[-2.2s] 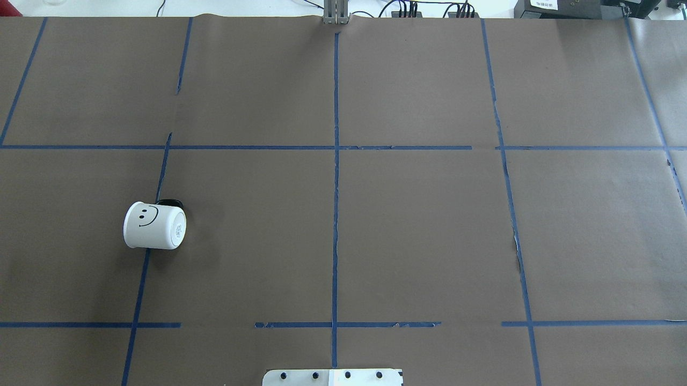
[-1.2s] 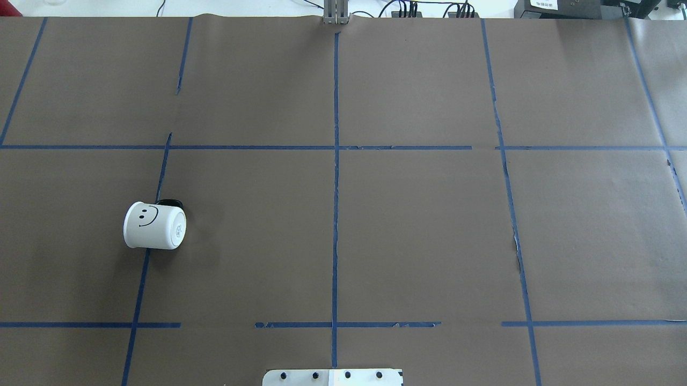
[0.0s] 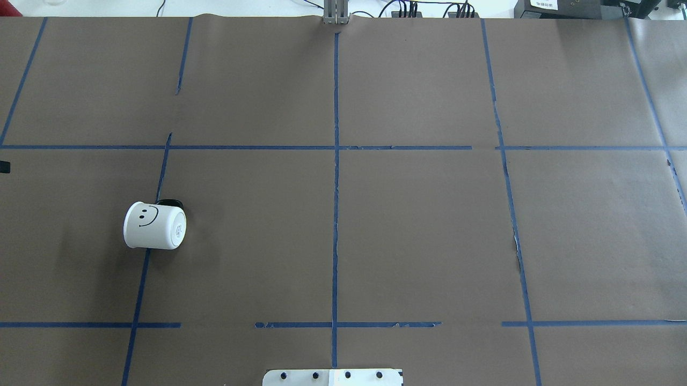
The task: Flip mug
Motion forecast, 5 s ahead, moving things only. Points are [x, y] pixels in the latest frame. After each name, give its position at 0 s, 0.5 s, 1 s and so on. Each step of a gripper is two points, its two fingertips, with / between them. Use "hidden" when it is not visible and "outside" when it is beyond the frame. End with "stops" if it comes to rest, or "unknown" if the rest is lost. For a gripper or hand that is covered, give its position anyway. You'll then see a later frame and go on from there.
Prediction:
white smiley mug: [156, 225] [156, 225] [156, 225] [156, 225] [156, 225] [164, 228] [173, 232] [182, 235] [211, 228] [253, 216] [298, 214]
robot's left gripper: outside/[3, 169] outside/[31, 203] [40, 227]/[62, 222] [73, 217]/[87, 215] [125, 209]/[138, 204] [144, 222]/[157, 219] [165, 236]/[169, 235] [192, 236]/[193, 235] [223, 228]/[225, 228] [282, 208]/[284, 207] [322, 212]/[325, 210]

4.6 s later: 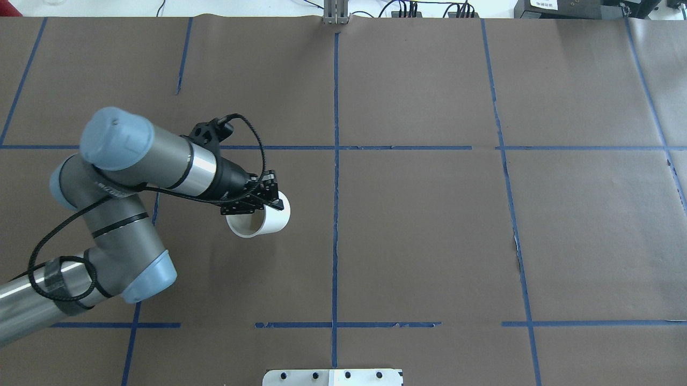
white smiley mug: [259, 214] [308, 214] [319, 225] [326, 237] [332, 249] stops
robot's left gripper: [291, 208]/[293, 207] [330, 212]/[332, 211] [345, 226]/[347, 225] [353, 252]/[356, 251] [341, 251]/[375, 242] [291, 220]/[337, 210] [159, 155]/[204, 157] outside/[37, 139] outside outside outside

